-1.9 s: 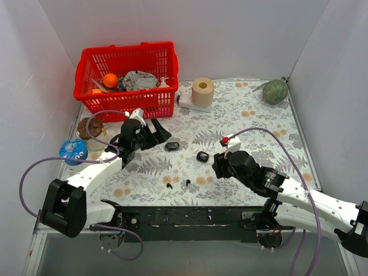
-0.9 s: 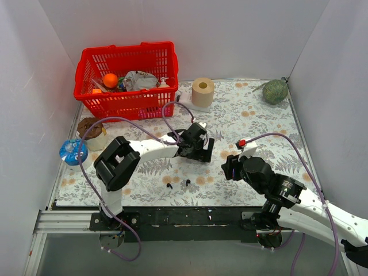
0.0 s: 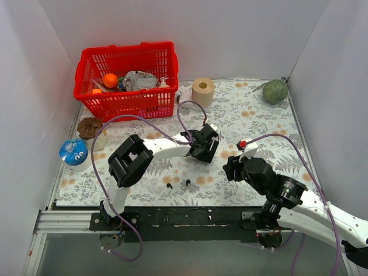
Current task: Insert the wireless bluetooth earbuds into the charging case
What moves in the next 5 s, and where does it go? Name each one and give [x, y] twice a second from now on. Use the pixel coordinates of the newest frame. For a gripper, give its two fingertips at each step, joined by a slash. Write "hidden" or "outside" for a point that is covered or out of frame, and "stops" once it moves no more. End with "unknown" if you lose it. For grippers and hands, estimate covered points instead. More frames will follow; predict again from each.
robot's left gripper: [194, 154]/[208, 159] [195, 154]/[206, 158] [192, 152]/[210, 159] [191, 155]/[209, 158] [195, 156]/[206, 157] [187, 154]/[198, 157] [183, 157]/[190, 168] [183, 154]/[190, 166] stops
robot's right gripper: [223, 166]/[234, 162] [224, 166]/[234, 162] [224, 166]/[234, 162] [224, 166]/[234, 162] [225, 166]/[235, 162] [224, 159]/[236, 156] [200, 152]/[211, 145] [185, 160]/[197, 150] [182, 160]/[195, 151] [184, 159]/[197, 151] [187, 156]/[201, 149]

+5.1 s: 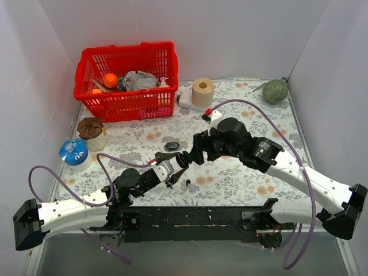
black charging case with gold rim: [183, 159] [183, 158] [184, 158] [184, 157] [194, 154] [197, 157] [195, 163] [194, 164] [189, 164] [174, 163] [165, 165]
robot's left gripper: [181, 153]/[189, 165] [181, 152]/[189, 164] [181, 152]/[189, 164] [181, 152]/[189, 163] [173, 146]/[190, 163] [193, 160]/[199, 181] [196, 163]/[200, 178] [197, 164]/[200, 173] [196, 165]/[198, 172] [176, 163]/[179, 168] [170, 167]/[172, 172]
robot's right gripper: [189, 156]/[202, 149] [187, 155]/[198, 149] [187, 153]/[193, 149] [189, 151]/[189, 151] [198, 146]/[198, 146] [199, 150]/[199, 150] [195, 155]/[195, 155] [193, 157]/[193, 157] [191, 161]/[194, 150] [201, 159]/[208, 153] [197, 183]/[201, 179]

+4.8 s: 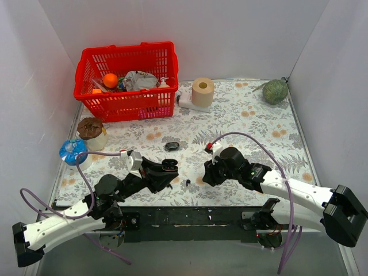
black charging case with gold rim: [170, 165] [159, 164] [159, 164] [159, 164] [157, 162] [155, 160] [154, 160] [154, 160] [154, 160] [158, 156] [172, 140]
robot's left gripper: [175, 167]/[178, 172] [166, 166]/[168, 171] [165, 165]/[168, 170] [165, 165]/[168, 170] [163, 163]/[167, 167] [160, 160]/[163, 164] [160, 160]/[163, 164] [160, 160]/[164, 164] [160, 161]/[164, 165] [163, 157]/[167, 161] [178, 140]/[183, 145]
robot's right gripper: [203, 179]/[207, 175] [192, 184]/[199, 179] [184, 179]/[192, 175] [184, 180]/[192, 176] [182, 180]/[190, 177] [183, 179]/[191, 178] [185, 181]/[193, 180] [187, 181]/[192, 180] [189, 181]/[192, 180] [200, 166]/[203, 166] [210, 125]/[213, 124]

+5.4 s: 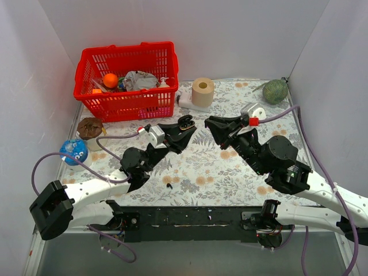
black charging case with gold rim: [186, 123] [192, 120] [195, 118] [195, 118] [195, 117] [196, 116] [196, 116] [196, 116] [196, 116] [182, 124] [147, 140]
black earbud 1: hidden hidden hidden hidden hidden hidden hidden hidden hidden [174, 132] [151, 140]
robot's left gripper: [191, 122]/[196, 127] [201, 115]/[206, 121] [203, 116]/[207, 122] [204, 116]/[208, 121] [205, 116]/[208, 122] [204, 116]/[208, 121] [203, 116]/[207, 122] [203, 116]/[207, 121] [202, 116]/[206, 121] [195, 121]/[199, 126] [149, 139]/[153, 144]
robot's right gripper: [207, 118]/[210, 116] [194, 112]/[198, 109] [195, 111]/[198, 109] [197, 111]/[201, 109] [196, 111]/[199, 109] [195, 113]/[198, 111] [194, 115]/[198, 112] [191, 114]/[201, 109] [190, 108]/[208, 99] [208, 109]/[216, 105] [183, 163]/[193, 155]

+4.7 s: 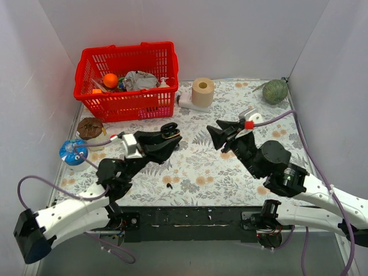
black charging case with gold rim: [170, 131] [136, 144] [135, 144] [135, 144] [135, 144] [135, 144] [139, 141] [159, 131] [185, 120] [195, 114] [197, 114]
black earbud 1: [174, 132] [140, 144] [139, 145] [139, 145] [139, 145] [139, 145] [143, 142] [163, 131] [189, 121] [198, 115] hidden
robot's left gripper: [177, 129]/[181, 135] [143, 142]/[148, 147] [143, 142]/[147, 146] [143, 142]/[148, 146] [143, 142]/[147, 146] [143, 141]/[147, 146] [145, 140]/[150, 145] [166, 129]/[171, 134] [193, 117]/[197, 122] [201, 113]/[205, 119] [204, 114]/[208, 121]
robot's right gripper: [207, 126]/[216, 121] [178, 184]/[187, 175] [166, 185]/[175, 177] [169, 188]/[177, 181] [165, 187]/[172, 181] [168, 184]/[170, 183] [177, 164]/[180, 163] [197, 115]/[200, 113] [203, 109]/[207, 107] [204, 107]/[208, 104] [202, 108]/[205, 106]

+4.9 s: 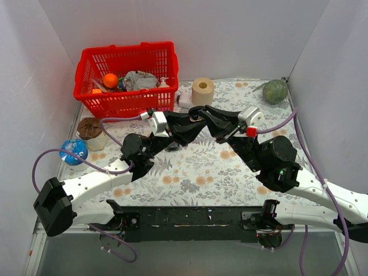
black charging case with gold rim: [197, 114] [197, 114] [196, 115] [196, 115] [197, 115] [197, 115] [196, 115] [195, 114] [190, 127] [184, 147] [183, 145]
black earbud 1: hidden hidden hidden hidden hidden hidden hidden [199, 116] [194, 128] [188, 149] [188, 147]
black earbud 2: hidden hidden hidden hidden hidden [194, 117] [192, 117] [192, 117] [186, 130] [179, 149] [179, 147]
robot's left gripper: [204, 114]/[208, 120] [204, 114]/[208, 121] [204, 115]/[207, 121] [204, 115]/[207, 121] [204, 115]/[207, 122] [204, 115]/[207, 122] [203, 114]/[206, 120] [201, 113]/[205, 120] [197, 125]/[200, 132] [192, 147]/[193, 156] [191, 145]/[192, 153]
robot's right gripper: [202, 108]/[205, 106] [201, 110]/[204, 107] [202, 109]/[205, 107] [201, 110]/[204, 107] [200, 111]/[203, 108] [199, 113]/[205, 108] [199, 110]/[209, 103] [204, 107]/[216, 99] [209, 103]/[217, 98] [197, 112]/[203, 107] [189, 124]/[195, 118]

